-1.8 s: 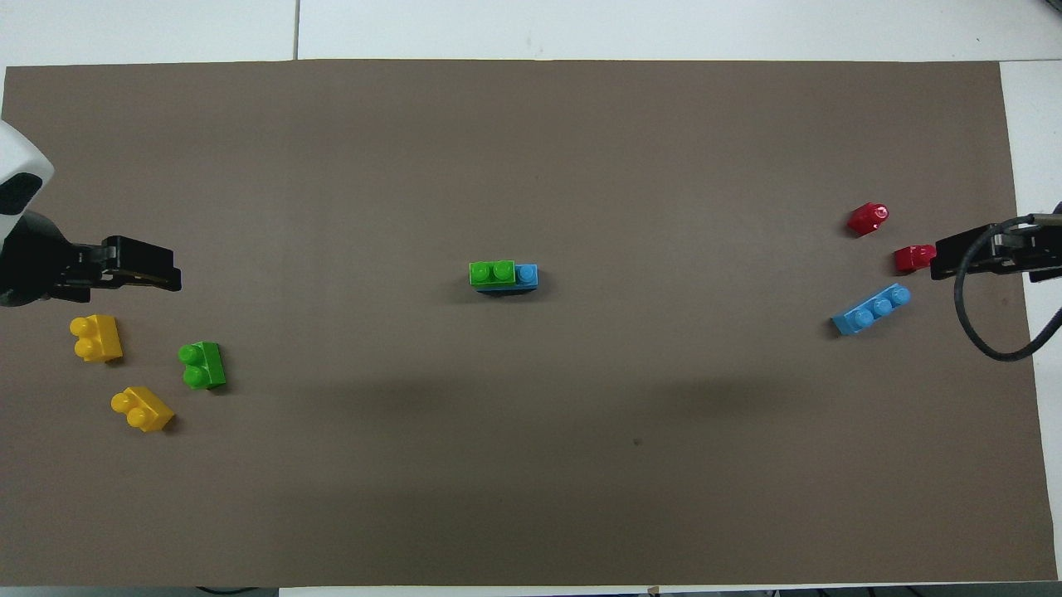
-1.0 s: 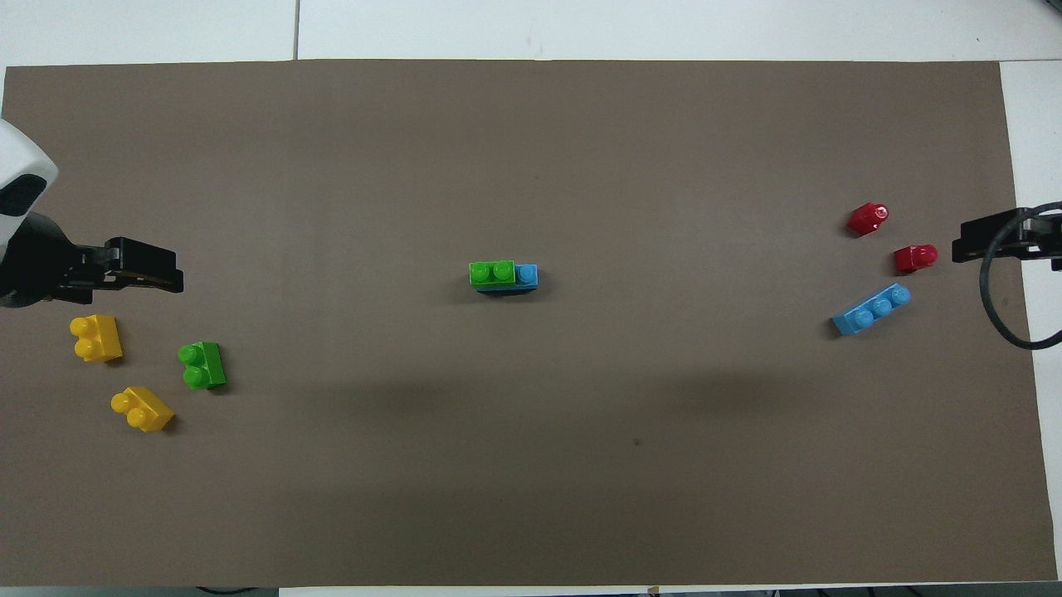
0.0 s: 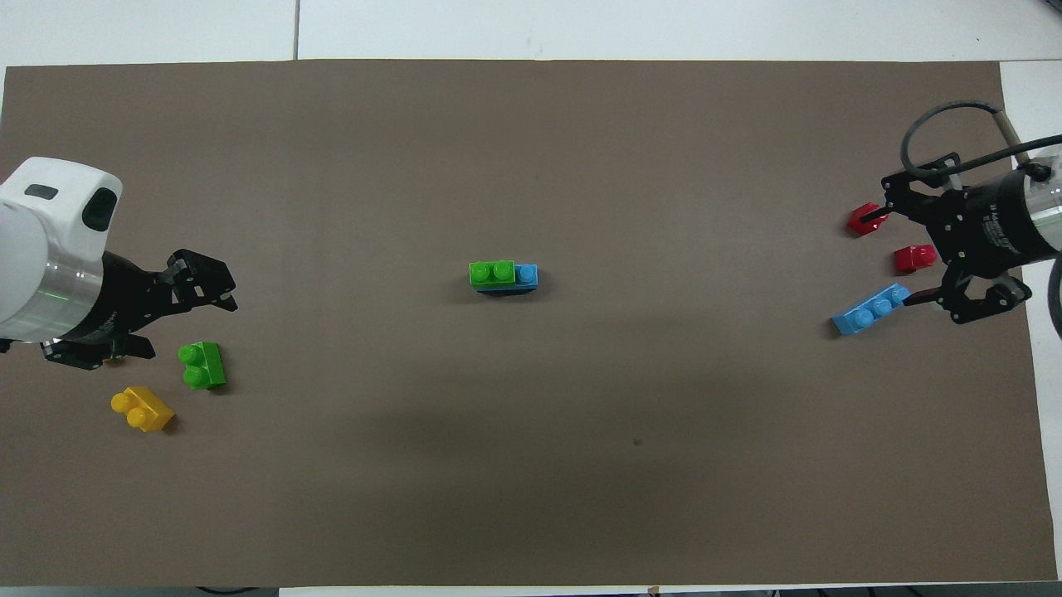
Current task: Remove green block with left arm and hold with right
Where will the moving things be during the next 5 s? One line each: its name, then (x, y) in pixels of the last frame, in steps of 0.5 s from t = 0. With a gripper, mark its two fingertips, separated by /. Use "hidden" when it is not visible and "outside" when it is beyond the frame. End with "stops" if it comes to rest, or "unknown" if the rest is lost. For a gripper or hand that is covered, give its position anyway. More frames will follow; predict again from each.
robot's left gripper: (225, 302)/(147, 345) (297, 298)/(245, 365) (367, 303)/(340, 378) (416, 287)/(405, 358) (439, 266)/(436, 334) (454, 257)/(455, 322) (474, 256)/(478, 318) (478, 254)/(485, 315) (483, 254)/(492, 314) stops
robot's right gripper: (909, 295)/(868, 220) (763, 270)/(748, 196) (664, 276)/(662, 208) (595, 302)/(596, 237) (565, 329)/(566, 265) (554, 325)/(557, 265) (546, 309)/(550, 250) (536, 303)/(539, 243) (529, 301)/(532, 243) stops

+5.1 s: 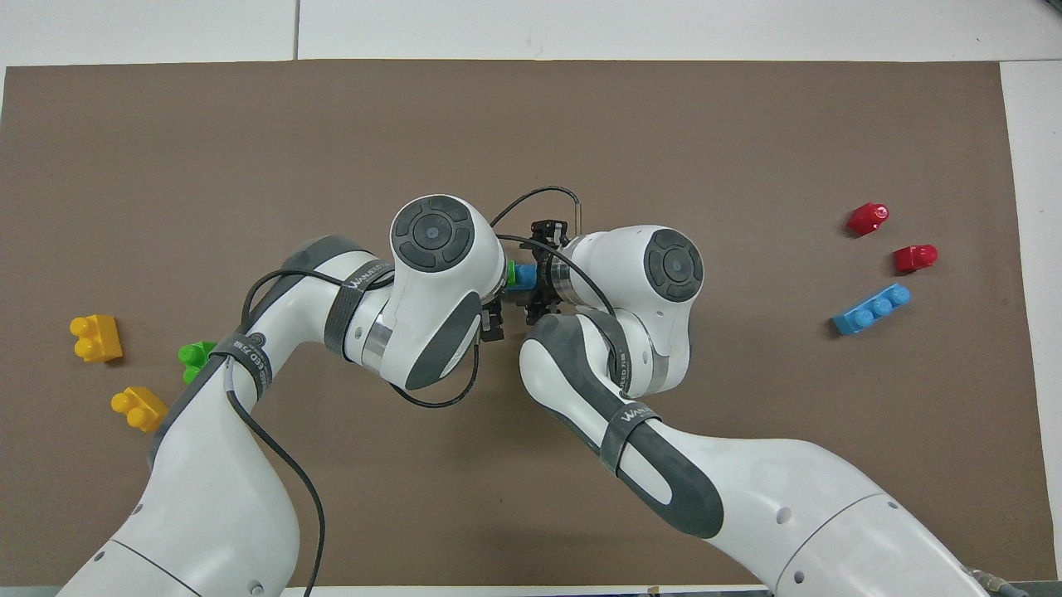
green block: (493, 274) (494, 271) (494, 270) (494, 270) (468, 270) (404, 280) (325, 283) (218, 297) (203, 298) (218, 277) (220, 274)
long blue block: (506, 279) (506, 274) (506, 274) (506, 274) (505, 271) (548, 240) (656, 198) (802, 206) (801, 216) (800, 236) (804, 239)
robot's left gripper: (485, 260)/(494, 318) (484, 258)/(493, 316) (485, 257)/(491, 294) (485, 260)/(488, 282) (460, 263)/(464, 288) (409, 268)/(407, 294) (299, 266)/(286, 287) (214, 279)/(196, 297) (207, 272)/(190, 288) (214, 257)/(202, 276) (218, 255)/(207, 274)
robot's right gripper: (523, 301)/(526, 248) (523, 282)/(524, 261) (523, 282)/(524, 261) (523, 282)/(523, 261) (522, 280)/(522, 259) (538, 265)/(538, 243) (719, 204)/(715, 179) (825, 215)/(821, 192) (814, 228)/(809, 206) (813, 243)/(808, 222) (817, 247)/(813, 226)

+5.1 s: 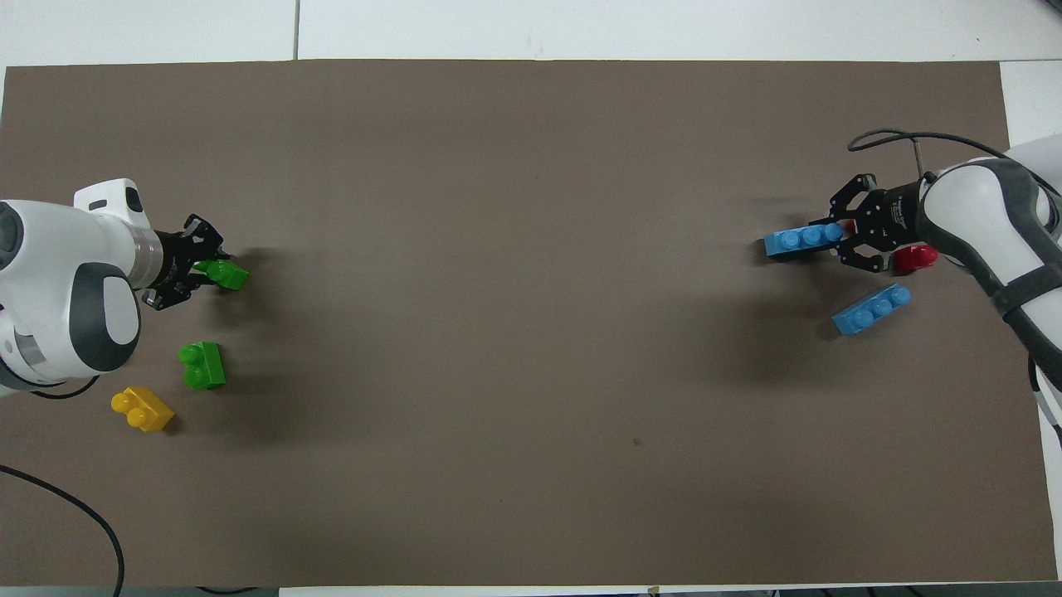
robot's left gripper: (219, 254)/(206, 276) (223, 234)/(194, 283) (188, 203)/(148, 254) (164, 218)/(94, 245) (161, 248)/(80, 259) (154, 258)/(71, 268) (168, 271)/(84, 279) stops
robot's right gripper: (817, 246)/(813, 226) (825, 252)/(818, 209) (854, 235)/(845, 171) (917, 203)/(887, 139) (985, 195)/(908, 167) (978, 244)/(884, 240) (995, 241)/(902, 246) (1004, 239)/(910, 251) (1006, 241)/(911, 253) (1015, 248)/(921, 258) (1016, 256)/(921, 260)

